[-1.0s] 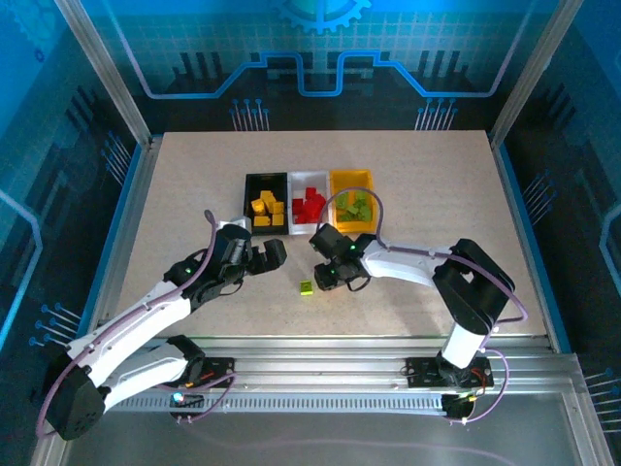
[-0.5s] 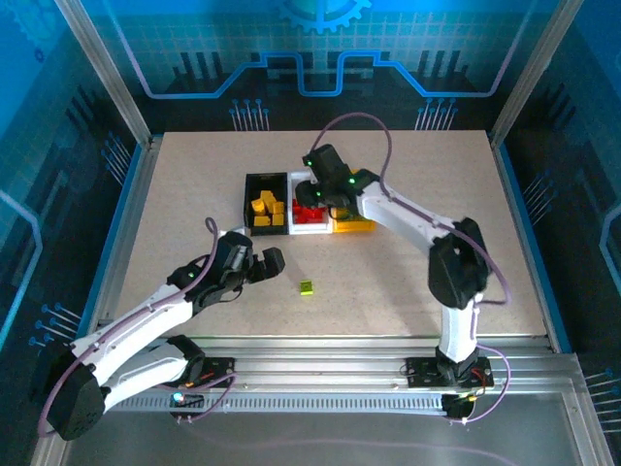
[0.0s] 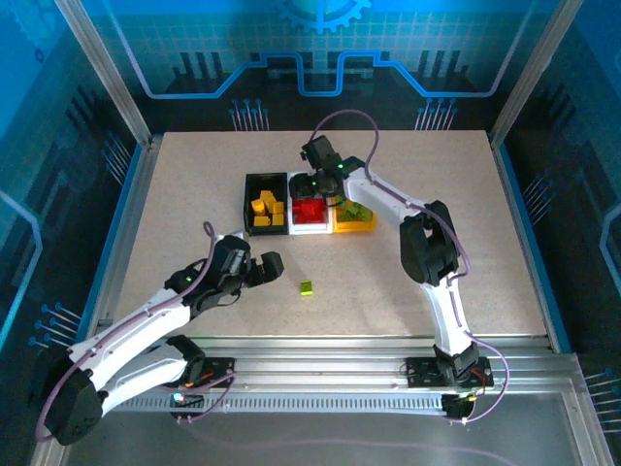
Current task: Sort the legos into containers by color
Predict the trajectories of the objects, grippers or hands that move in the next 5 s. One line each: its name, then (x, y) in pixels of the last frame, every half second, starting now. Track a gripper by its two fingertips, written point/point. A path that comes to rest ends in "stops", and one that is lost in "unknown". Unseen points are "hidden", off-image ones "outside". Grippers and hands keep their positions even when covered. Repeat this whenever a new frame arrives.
green lego brick: (306, 287) (306, 287) hidden hidden hidden hidden hidden (347, 190) stops
robot's left gripper: (247, 272)/(277, 262) (240, 270)/(270, 260) (237, 270)/(267, 260) (237, 271)/(268, 260) (237, 272)/(268, 261) (236, 271)/(267, 260) (213, 228)/(247, 218) (181, 215)/(215, 207) (193, 222)/(226, 218) (194, 217)/(227, 212) (194, 216)/(227, 212)
robot's right gripper: (295, 191)/(315, 189) (295, 264)/(316, 256) (300, 293)/(315, 285) (322, 269)/(332, 266) (345, 200)/(356, 199) (338, 190)/(358, 190) (352, 206)/(383, 207) (359, 209)/(391, 210) (381, 203)/(414, 208) (402, 215)/(437, 214) (407, 226)/(440, 224)

